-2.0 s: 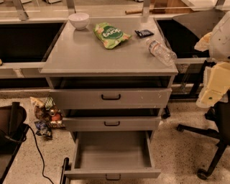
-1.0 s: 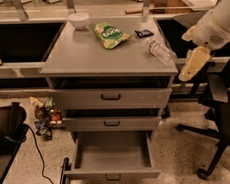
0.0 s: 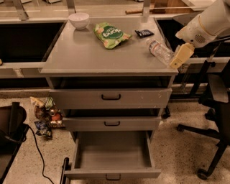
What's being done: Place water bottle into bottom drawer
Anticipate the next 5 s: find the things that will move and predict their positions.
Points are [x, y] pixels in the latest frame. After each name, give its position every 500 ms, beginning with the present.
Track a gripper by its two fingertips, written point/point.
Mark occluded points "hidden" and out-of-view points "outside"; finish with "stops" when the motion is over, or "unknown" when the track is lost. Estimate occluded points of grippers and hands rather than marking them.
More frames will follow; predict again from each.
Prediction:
clear plastic water bottle: [162, 52] [162, 52] [162, 52] [162, 52] [162, 52] [159, 52] [157, 51] [154, 43] [147, 43] [143, 54] [140, 65]
robot gripper with yellow fingers: [172, 68]/[171, 63] [164, 65]/[164, 58] [158, 63]/[161, 56] [155, 62]/[159, 54] [153, 60]/[158, 51] [155, 58]/[159, 50] [155, 57]/[158, 50] [154, 50]/[158, 40] [150, 51]/[153, 38] [148, 62]/[150, 48] [146, 73]/[147, 58]

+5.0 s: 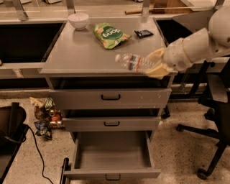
clear plastic water bottle: [140, 65] [134, 88] [132, 99] [133, 108] [136, 126] [135, 128] [132, 132] [128, 133] [126, 135] [124, 138] [123, 144]
robot gripper with yellow fingers: [146, 73]/[147, 58] [140, 96]/[140, 82] [138, 106]/[137, 92] [139, 115]/[138, 102] [141, 133]/[140, 121] [140, 134]/[139, 122] [136, 138]/[137, 126] [132, 140]/[133, 129] [130, 141]/[131, 131] [127, 144]/[129, 134] [127, 151]/[128, 142]

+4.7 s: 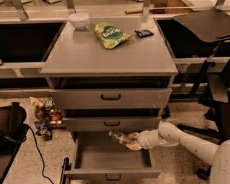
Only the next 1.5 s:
clear plastic water bottle: [123, 139] [123, 147] [124, 152] [124, 154]
robot gripper with yellow fingers: [127, 146]/[129, 136] [127, 154]/[128, 145] [126, 159]/[129, 151] [127, 161]/[130, 152]

